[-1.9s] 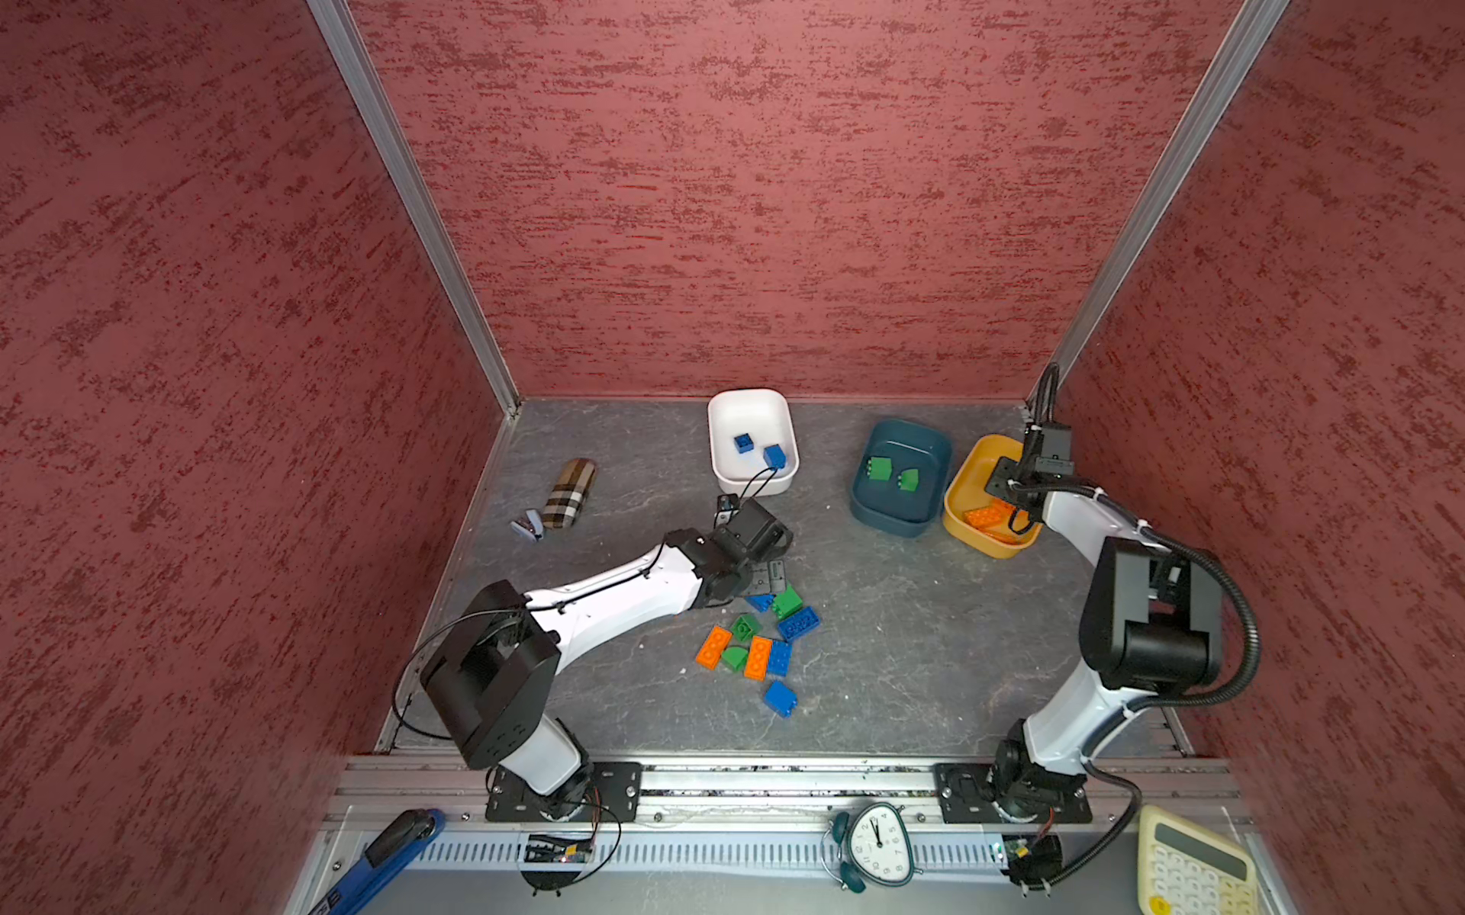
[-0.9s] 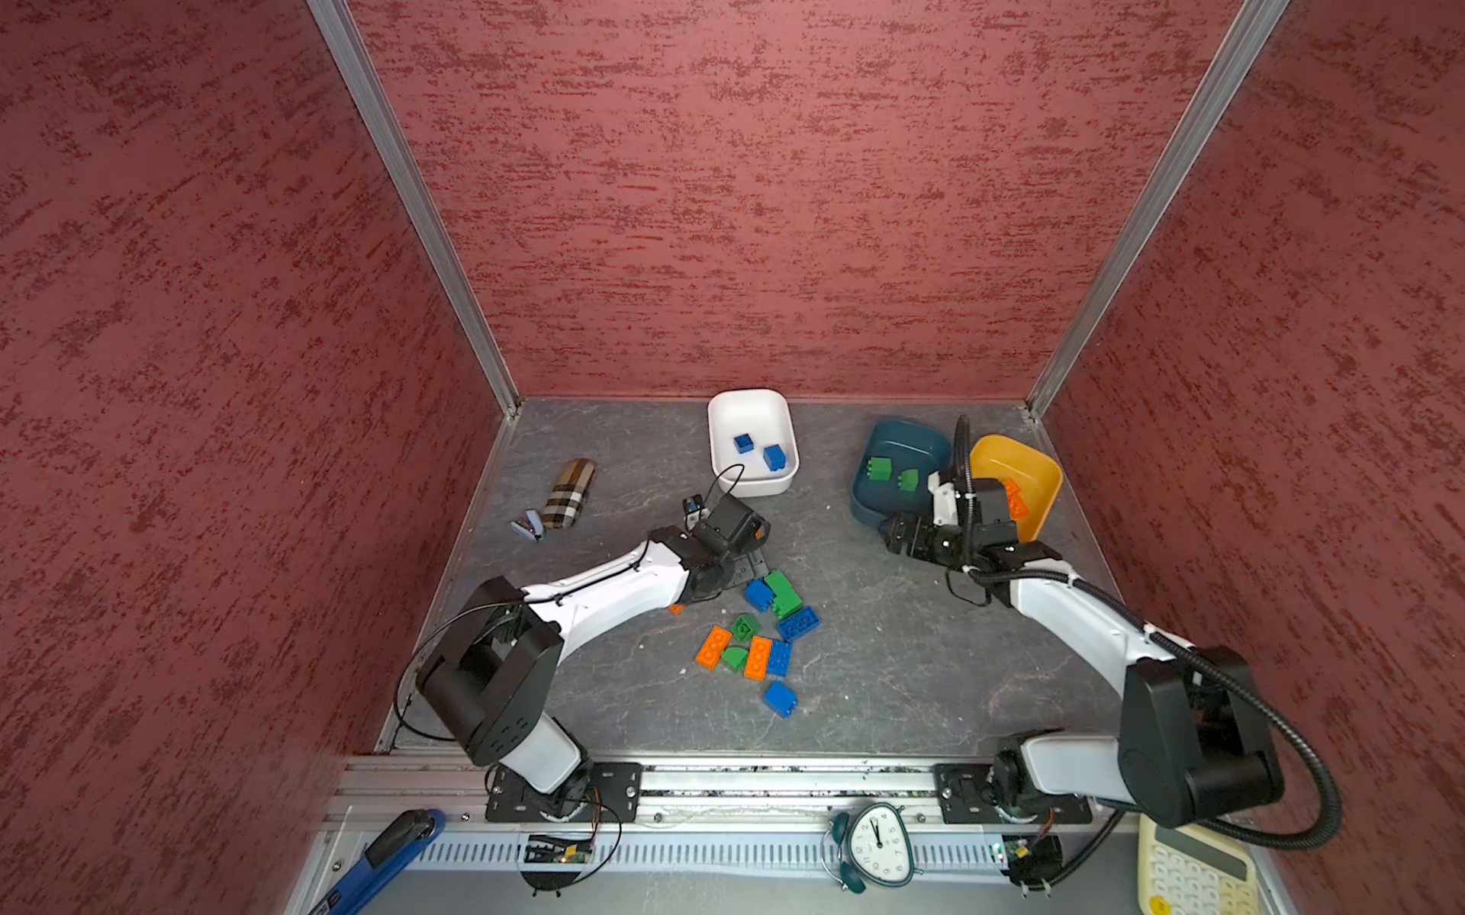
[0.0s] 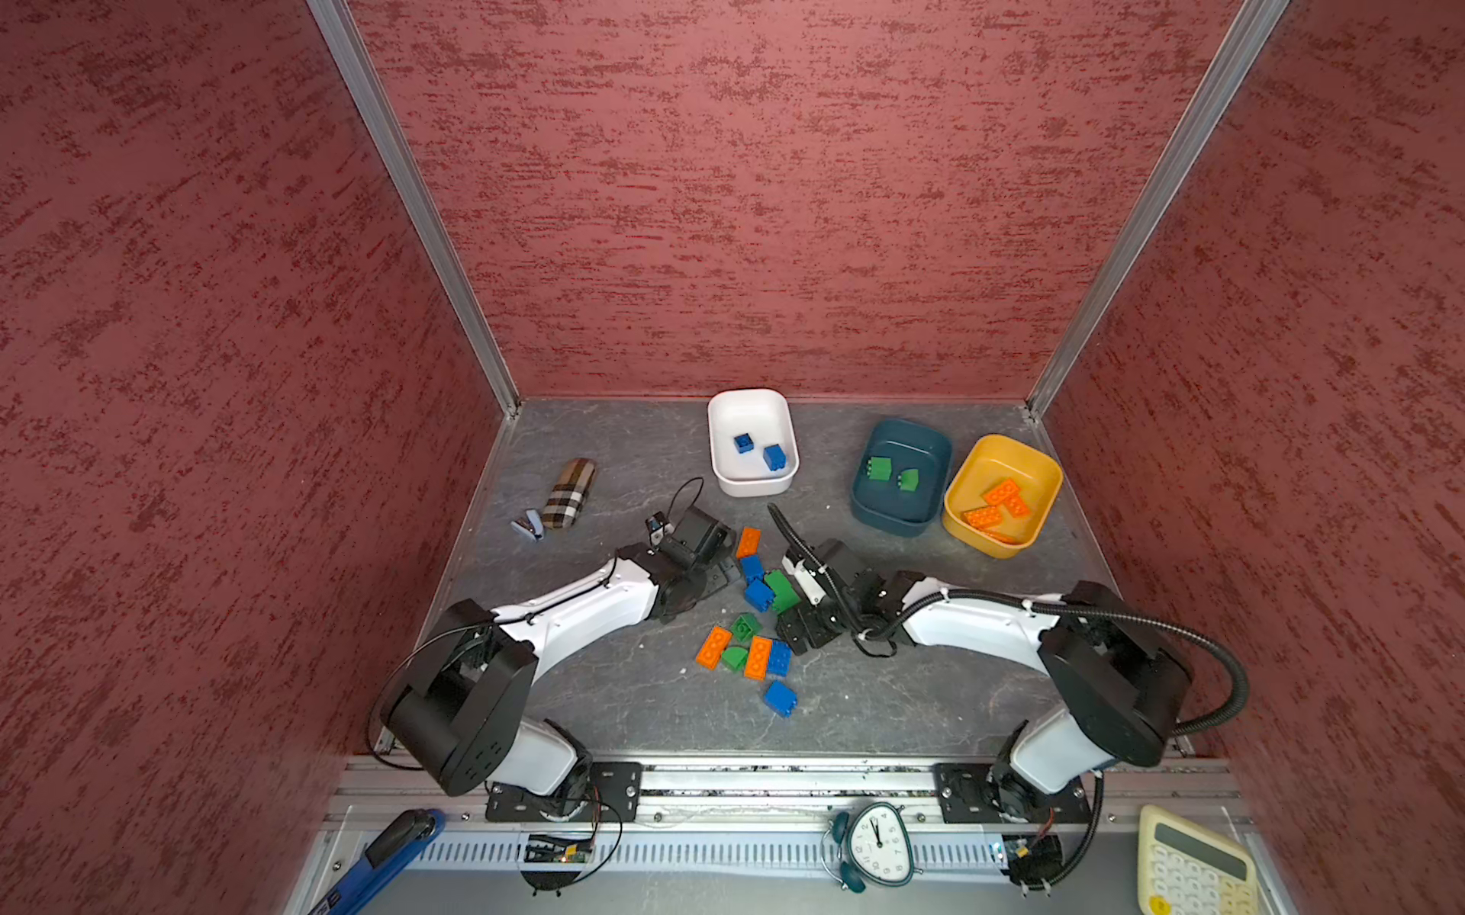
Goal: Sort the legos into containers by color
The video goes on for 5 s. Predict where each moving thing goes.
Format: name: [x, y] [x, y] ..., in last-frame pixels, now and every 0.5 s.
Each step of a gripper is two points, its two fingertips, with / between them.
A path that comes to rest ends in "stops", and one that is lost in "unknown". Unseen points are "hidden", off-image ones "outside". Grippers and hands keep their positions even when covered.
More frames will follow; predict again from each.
long blue lego brick: hidden hidden [783, 556] [752, 476] [737, 463] stops
robot's left gripper: [678, 597]/[726, 568] [679, 597]/[727, 567] [660, 598]/[708, 568] [654, 604]/[706, 580] [676, 595]/[730, 575] [697, 587]/[749, 569] [695, 588]/[746, 567] [694, 590]/[745, 568] [695, 589]/[746, 567] [704, 588]/[756, 573] [725, 588]/[772, 580]
robot's right gripper: [778, 633]/[820, 607] [790, 631]/[819, 612] [771, 560]/[801, 544] [746, 464]/[777, 455] [742, 450]/[786, 437] [784, 526]/[828, 513] [780, 595]/[818, 573] [772, 610]/[804, 586] [763, 598]/[782, 582] [790, 589]/[807, 575] [844, 522]/[865, 515]

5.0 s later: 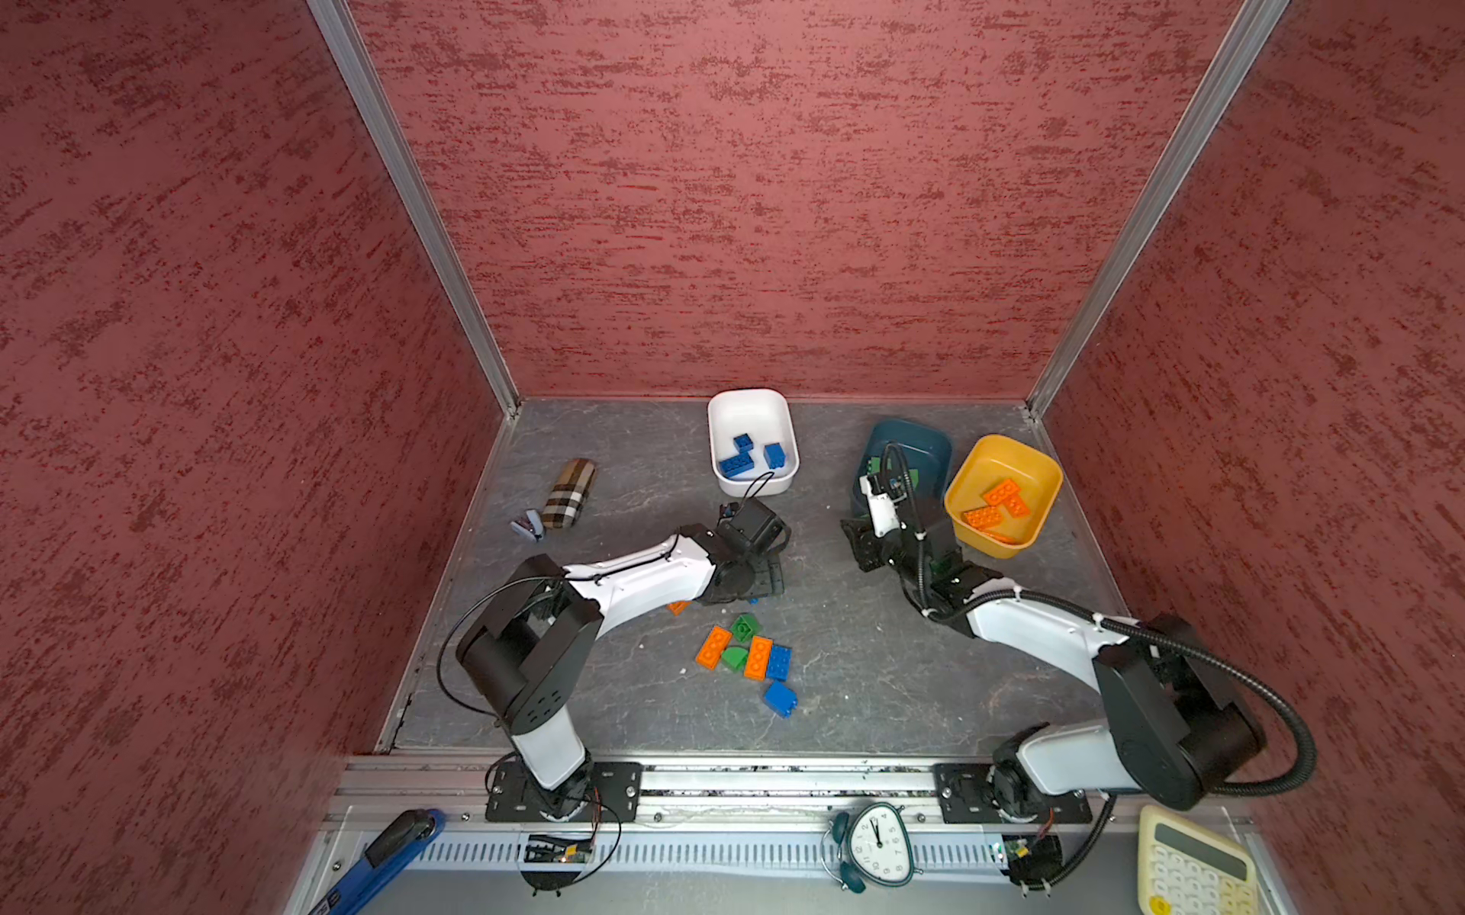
small blue lego brick: hidden [753, 590] [753, 590] [753, 590] hidden hidden hidden hidden [760, 448] stops
robot's left gripper: [725, 588]/[772, 580] [728, 592]/[757, 587] [737, 591]/[763, 586] [742, 591]/[760, 588] [743, 579]/[761, 576] [753, 491]/[770, 487] [747, 444]/[762, 439] [738, 415]/[762, 405] [731, 420]/[776, 404] [709, 439]/[757, 422] [687, 467]/[736, 448]
robot's right gripper: [844, 522]/[864, 515] [882, 459]/[912, 462] [878, 465]/[926, 471] [880, 470]/[927, 479] [879, 476]/[924, 486] [866, 473]/[911, 479] [847, 484]/[892, 482] [823, 512]/[867, 500] [776, 576]/[809, 551] [752, 588]/[781, 563] [757, 577]/[780, 559]

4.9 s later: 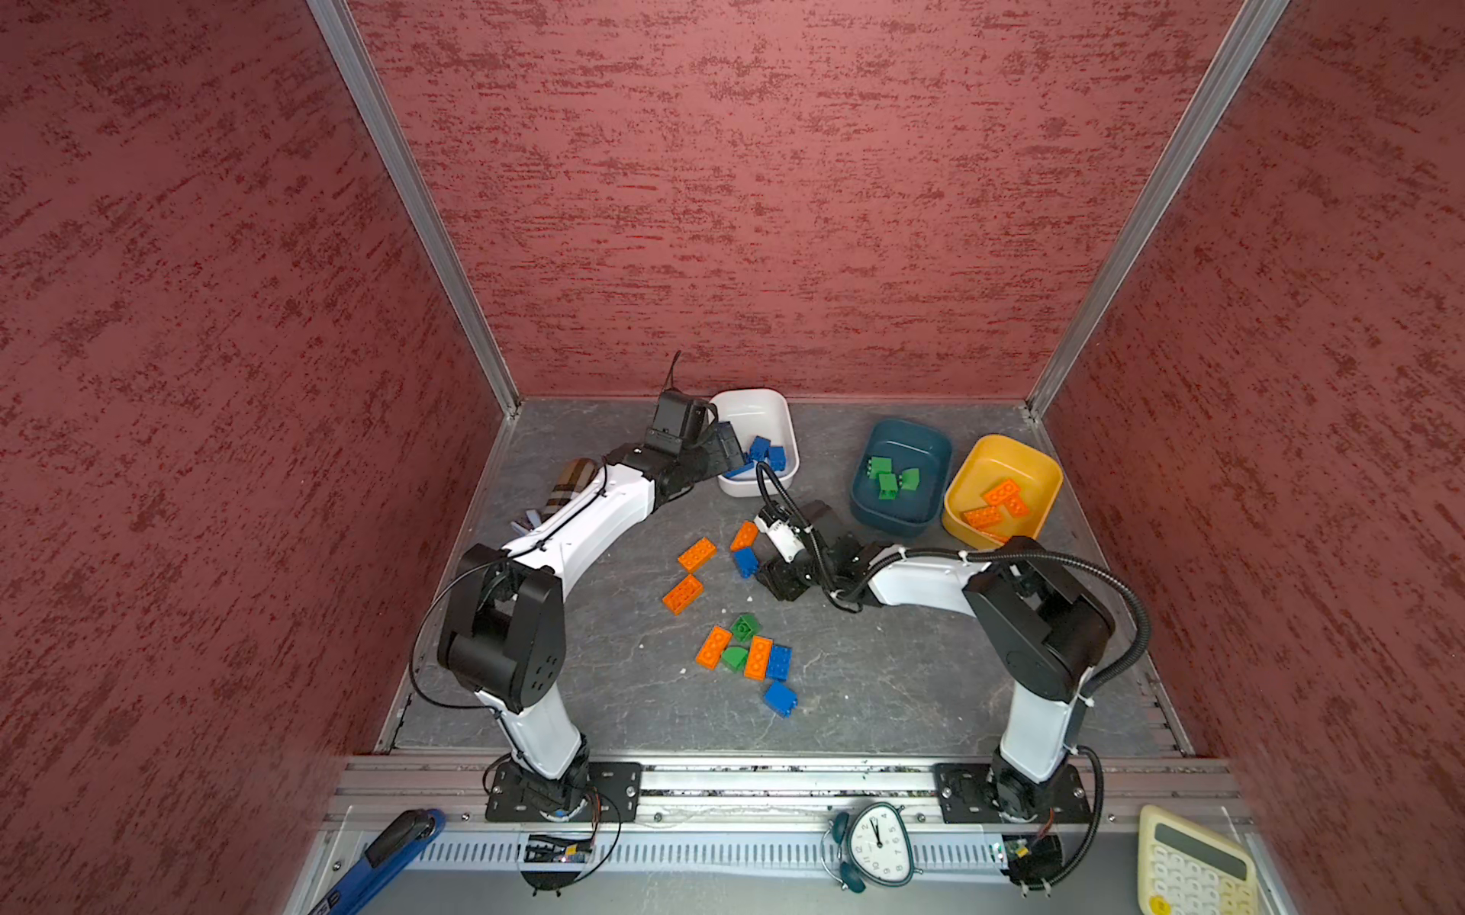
small green lego brick: hidden [781, 572] [801, 552] [865, 507] hidden hidden hidden [902, 460] stops
robot's left gripper: [689, 465]/[738, 446] [691, 468]/[741, 450] [707, 463]/[760, 450] [721, 480]/[775, 472] [701, 525]/[756, 517] [697, 562]/[754, 556] [700, 576]/[757, 572] [700, 581]/[756, 576] [718, 579]/[758, 576] [734, 560]/[765, 557] [740, 560]/[757, 559]
robot's right gripper: [757, 577]/[780, 559] [761, 577]/[779, 563] [783, 574]/[796, 564] [863, 508]/[878, 504] [904, 467]/[920, 467] [890, 450]/[920, 453] [874, 452]/[911, 458] [853, 482]/[894, 494] [865, 471]/[902, 489] stops

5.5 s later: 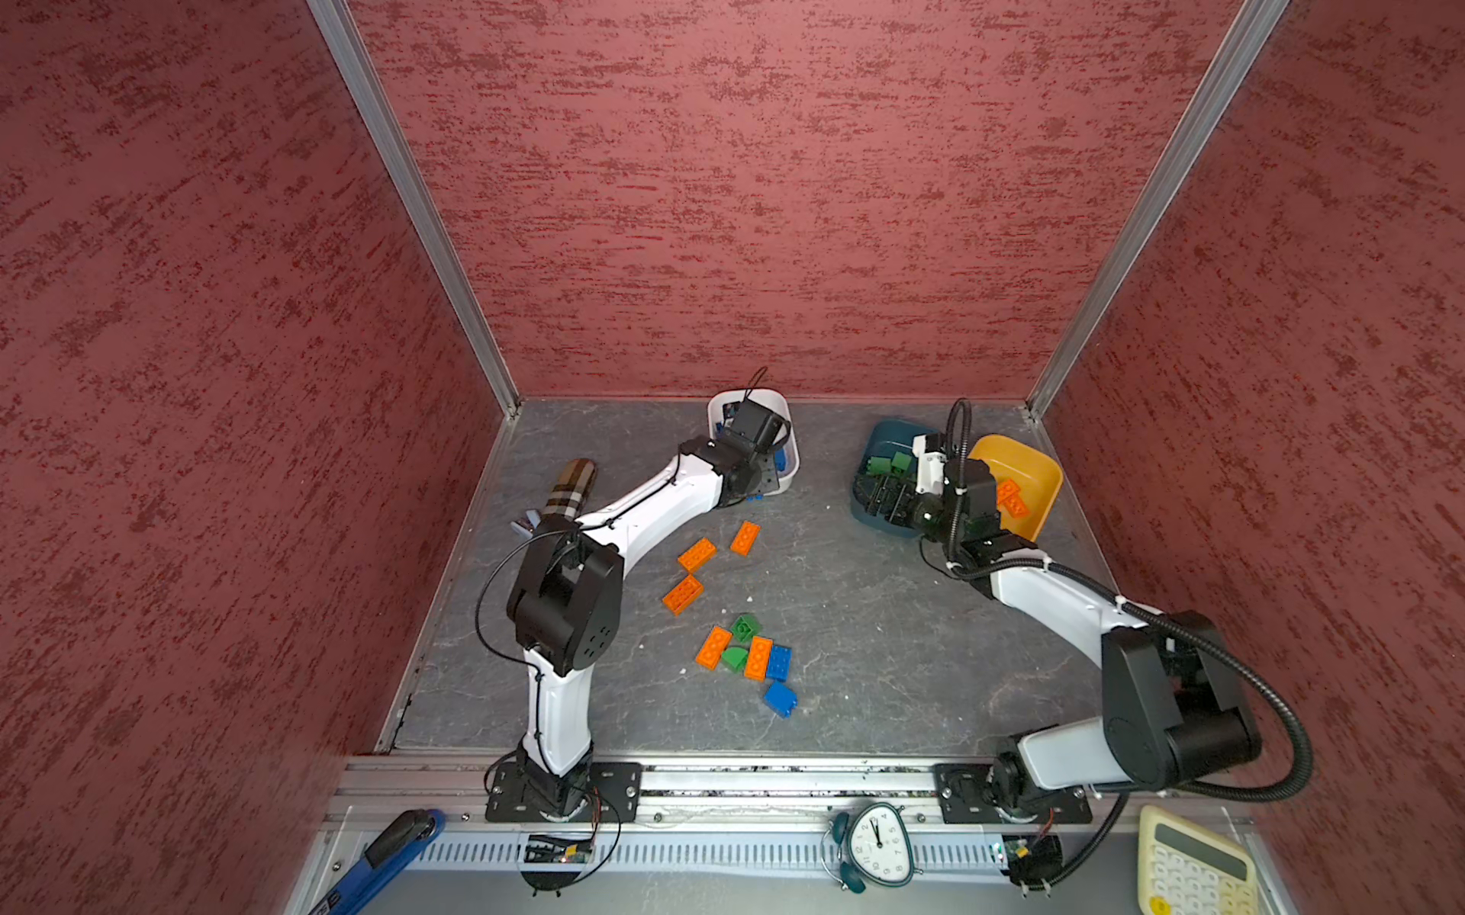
orange lego brick: [744, 538] [744, 538] [744, 538] [744, 538] [744, 538] [744, 538] hidden [799, 531] hidden hidden hidden
robot's left gripper: [744, 479]/[761, 476] [744, 434]/[759, 430] [733, 408]/[759, 400] [731, 427]/[775, 414] [690, 472]/[736, 452] [631, 536]/[676, 506] [629, 541]/[675, 512] [692, 525]/[741, 511] [720, 510]/[770, 503] [715, 518]/[765, 511] [707, 519]/[758, 513]
robot's right gripper: [854, 480]/[892, 490] [845, 487]/[885, 493] [824, 505]/[866, 506] [787, 520]/[828, 510] [745, 563]/[780, 538] [735, 549]/[765, 516] [741, 549]/[759, 526] [801, 528]/[827, 510] [960, 476]/[994, 483] [981, 477]/[1013, 485] [964, 481]/[1005, 488]

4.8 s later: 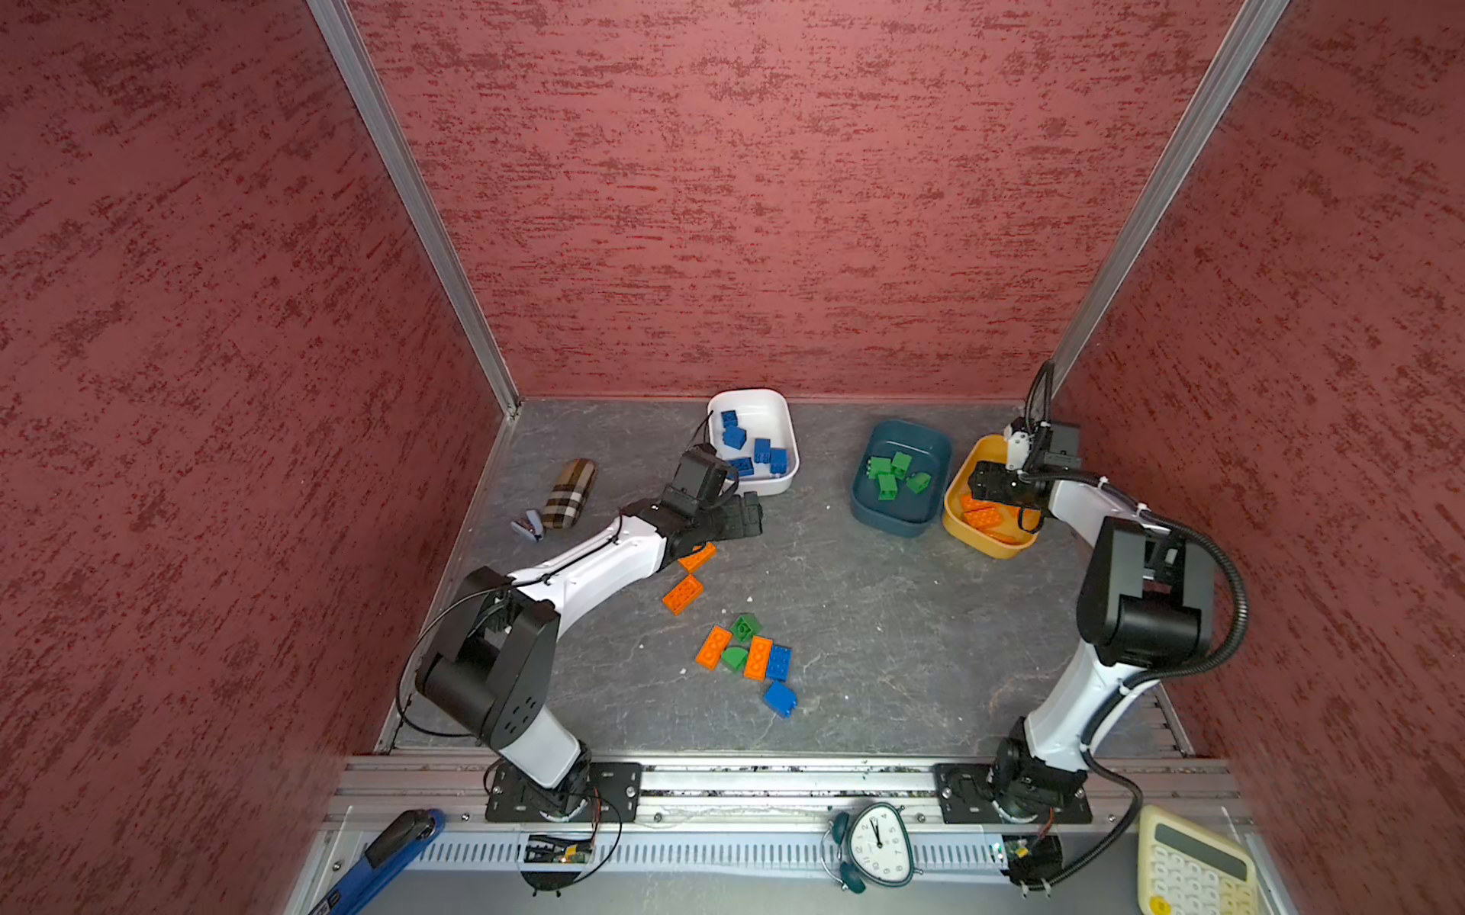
orange lego brick: [758, 657] [758, 657] [758, 657] [758, 657] [756, 657] [753, 659] hidden [884, 503] hidden [982, 503] [982, 503]
small blue lego brick: [781, 661] [781, 661] [781, 661] [781, 661] hidden hidden [799, 643] stops
robot's left gripper: [710, 518]/[761, 512] [703, 520]/[754, 512] [685, 530]/[735, 515] [665, 542]/[714, 520] [641, 564]/[689, 536] [635, 572]/[683, 543] [643, 571]/[692, 546] [656, 571]/[709, 556] [665, 586]/[715, 581] [675, 606]/[708, 606] [685, 608]/[703, 610]
robot's right gripper: [970, 480]/[1009, 486] [960, 470]/[1004, 478] [887, 487]/[930, 486] [776, 616]/[799, 577] [763, 683]/[772, 634] [754, 673]/[761, 634] [776, 629]/[789, 595] [868, 514]/[900, 501] [969, 488]/[1003, 497] [969, 471]/[1020, 488] [982, 458]/[1032, 479]

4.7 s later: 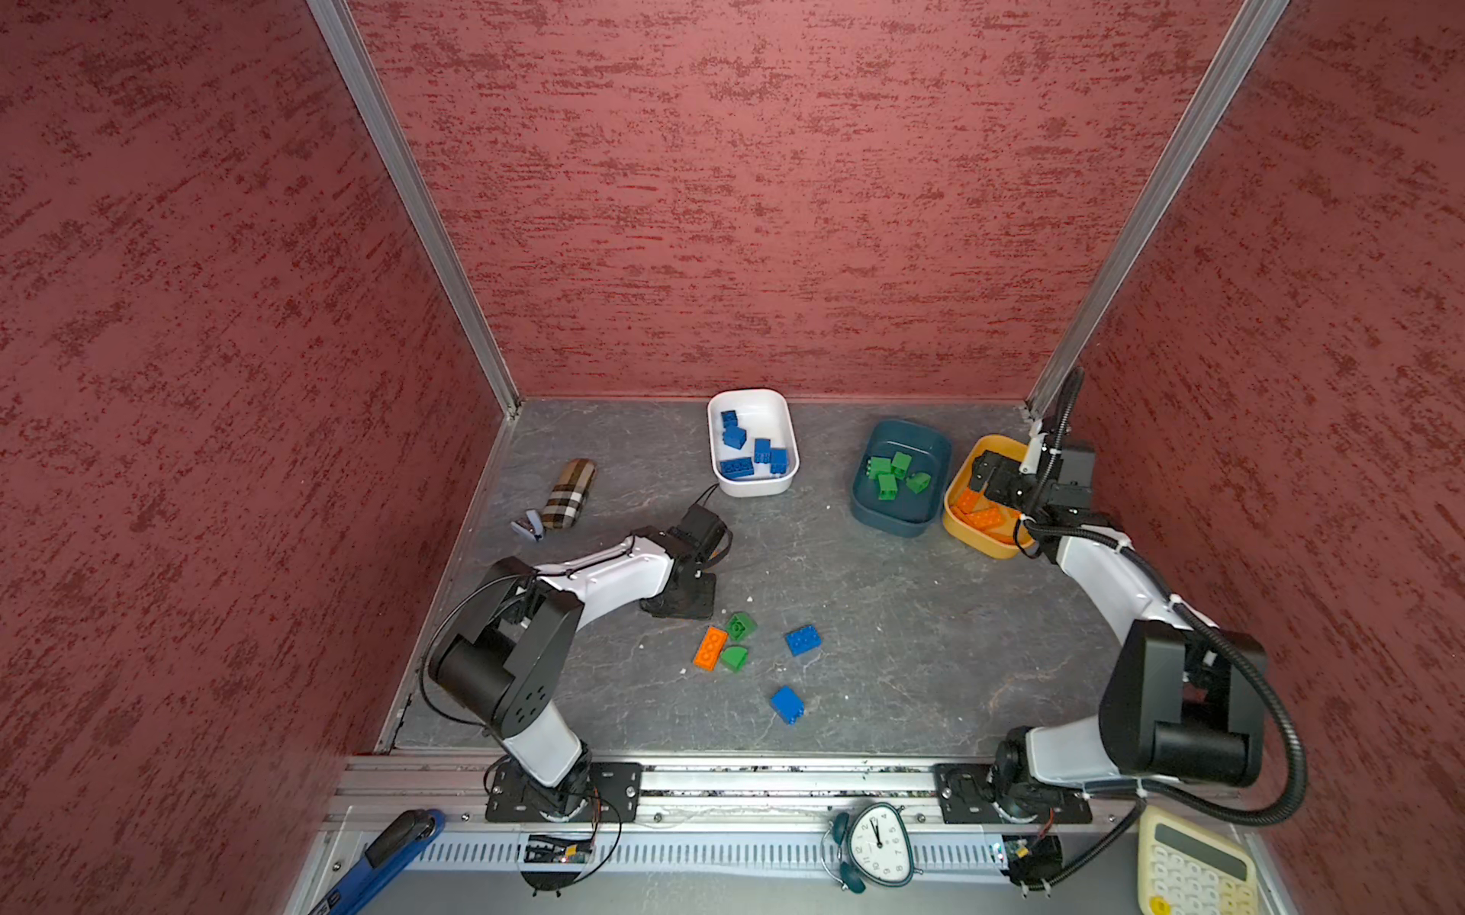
orange lego brick: hidden hidden [753, 540] [799, 523] [830, 511] [868, 503] [955, 491] [997, 487] [1007, 484] [996, 481] hidden
robot's left gripper: [677, 609]/[704, 611] [688, 606]/[705, 609] [740, 558]/[757, 562] [809, 527]/[823, 536] [819, 528]/[834, 537] [796, 511]/[842, 536] [731, 497]/[784, 506] [669, 506]/[724, 499] [645, 520]/[699, 507] [648, 532]/[702, 519] [643, 546]/[696, 527]
robot's right gripper: [978, 462]/[1029, 481] [968, 459]/[1016, 477] [904, 463]/[938, 478] [829, 497]/[849, 501] [816, 511]/[825, 513] [835, 500]/[842, 502] [961, 479]/[969, 486] [1022, 474]/[1030, 483] [1005, 445]/[1016, 459] [992, 434]/[1022, 467] [905, 476]/[943, 500]

